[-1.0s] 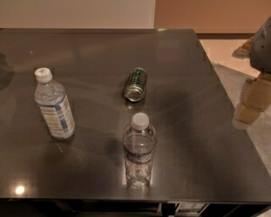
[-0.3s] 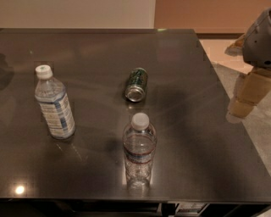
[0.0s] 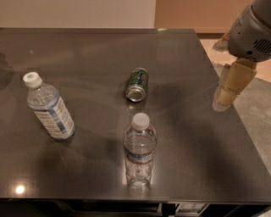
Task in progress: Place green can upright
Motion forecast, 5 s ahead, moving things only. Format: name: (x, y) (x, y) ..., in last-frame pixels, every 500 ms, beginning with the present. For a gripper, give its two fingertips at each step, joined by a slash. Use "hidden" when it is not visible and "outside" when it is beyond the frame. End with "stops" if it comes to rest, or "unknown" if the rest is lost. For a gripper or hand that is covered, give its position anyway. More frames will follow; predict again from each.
green can: (136, 85) (136, 85) (136, 85) (136, 85) (136, 85) (136, 85) (136, 85) (136, 85) (136, 85) (138, 85) (140, 81)
robot gripper: (219, 108)/(214, 48) (192, 94)/(197, 44) (165, 86)/(183, 46) (149, 84)/(179, 50) (134, 83)/(176, 54) (122, 81)/(172, 58) (116, 79)/(168, 62) (113, 80)/(163, 66) (116, 84)/(156, 73) (123, 83)/(150, 76) (127, 77)/(148, 71)

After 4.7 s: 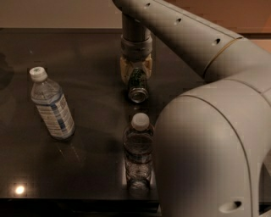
green can: (138, 86) (141, 78) (144, 71) (144, 65) (144, 64) (145, 66) (145, 71) (145, 75) (144, 78) (143, 81) (141, 83)
robot gripper: (126, 82)/(148, 77) (127, 74)/(148, 68) (129, 65)/(147, 58) (129, 59)/(140, 50) (131, 58)/(141, 45) (133, 61)/(144, 43) (134, 68)/(144, 48) (135, 72)/(144, 51) (135, 75)/(144, 55) (134, 80)/(146, 56) (132, 90)/(150, 53)

